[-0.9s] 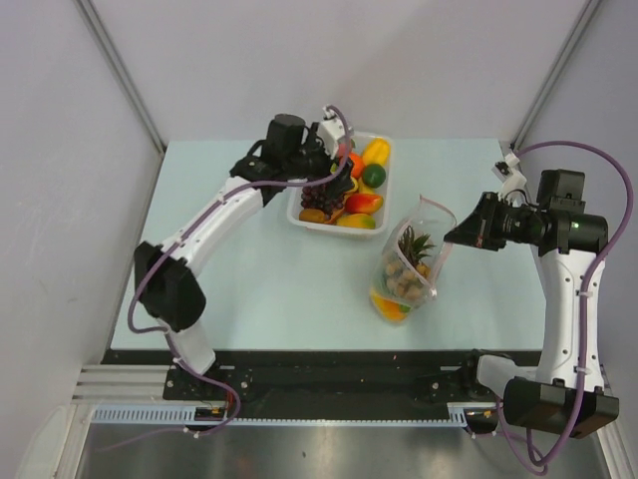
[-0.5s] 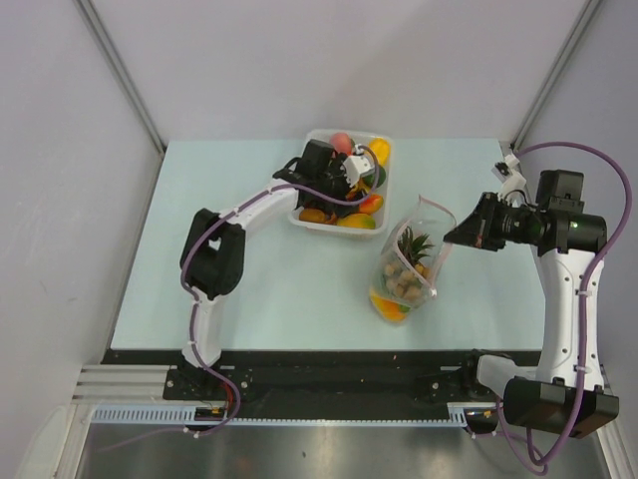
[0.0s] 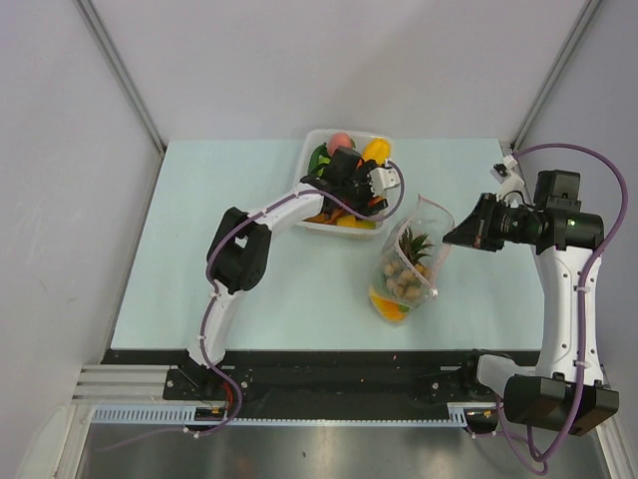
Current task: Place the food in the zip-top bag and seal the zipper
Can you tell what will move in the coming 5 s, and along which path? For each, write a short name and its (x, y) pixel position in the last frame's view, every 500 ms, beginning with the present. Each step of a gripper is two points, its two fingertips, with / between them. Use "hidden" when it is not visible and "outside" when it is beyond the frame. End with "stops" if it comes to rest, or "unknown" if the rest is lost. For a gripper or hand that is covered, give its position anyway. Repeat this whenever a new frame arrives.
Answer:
red-orange mango: (364, 204) (361, 202) (382, 198) (399, 227) (399, 252) (402, 259) (392, 262) (372, 262) hidden hidden hidden
clear zip-top bag: (410, 261) (410, 261) (404, 260) (398, 261) (398, 261) (395, 262) (387, 266) (380, 282) (380, 280) stops
small toy pineapple: (414, 259) (414, 259) (407, 258) (401, 262) (400, 265) (395, 262) (384, 265) hidden hidden hidden hidden
bunch of tan longans: (402, 280) (402, 280) (395, 279) (391, 278) (390, 281) (387, 283) (384, 286) stops
green-yellow mango: (397, 300) (397, 300) (395, 300) (394, 299) (394, 299) (392, 300) (391, 301) (385, 308) (376, 308) stops
yellow-orange fruit: (388, 306) (388, 306) (386, 306) (386, 307) (386, 308) (386, 310) (389, 313) stops
robot's left gripper: (370, 187)/(377, 212) (368, 188)/(372, 203) (376, 144)/(388, 158) (402, 215)/(416, 221) (386, 220)/(411, 237) (368, 233)/(353, 277) (377, 279)/(376, 281) (388, 297)/(388, 297) (390, 266)/(390, 266) (391, 258)/(391, 258) (393, 260)/(393, 260)
robot's right gripper: (445, 238)/(445, 238) (444, 237)/(444, 237) (433, 234)/(433, 234) (426, 236)/(426, 236) (424, 237)/(424, 237) (422, 241)/(422, 241) (408, 245)/(408, 245) (368, 238)/(375, 231) (427, 276)/(444, 250) (418, 290)/(430, 269) (415, 274)/(422, 261)

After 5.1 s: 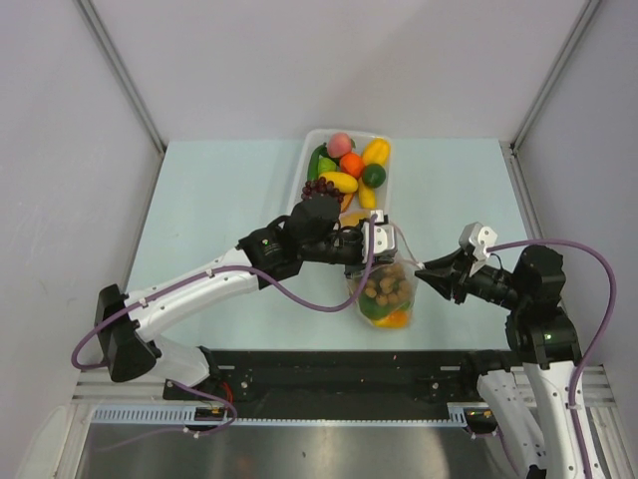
red-orange mango: hidden (374, 252) hidden hidden (369, 255) hidden (372, 254) (358, 251) (340, 261) (329, 264) (332, 234)
clear zip-top bag: (382, 277) (383, 279) (380, 282) (380, 282) (380, 282) (381, 282) (382, 279) (376, 273) (364, 279) (351, 287) (348, 265)
small toy pineapple: hidden hidden hidden hidden hidden hidden hidden (356, 283) (341, 298) (328, 315) (325, 288)
bunch of tan longans: (386, 289) (386, 289) (385, 289) (384, 289) (385, 290) (387, 291) (390, 286) (390, 279) (381, 282) (368, 283) (359, 257)
green-yellow mango: (376, 306) (376, 306) (376, 306) (376, 306) (377, 307) (378, 307) (380, 305) (379, 301) (372, 308) (365, 315) (363, 287)
yellow-orange fruit: (390, 317) (390, 317) (390, 317) (390, 317) (391, 318) (393, 318) (395, 316) (394, 311) (383, 319) (371, 336) (364, 315)
robot's left gripper: (393, 260)/(393, 260) (394, 242)/(394, 262) (416, 251)/(410, 277) (420, 261)/(416, 278) (421, 274)/(421, 274) (405, 269)/(405, 269) (366, 245)/(366, 245) (316, 221)/(316, 221) (294, 240)/(294, 240) (290, 227)/(290, 227) (294, 199)/(301, 206)
robot's right gripper: (415, 271)/(418, 265) (415, 271)/(415, 271) (415, 271)/(415, 271) (416, 271)/(416, 271) (418, 274)/(418, 274) (419, 276)/(419, 276) (422, 271)/(422, 271) (426, 262)/(426, 262) (424, 265)/(424, 265) (410, 238)/(410, 238) (394, 211)/(404, 205)

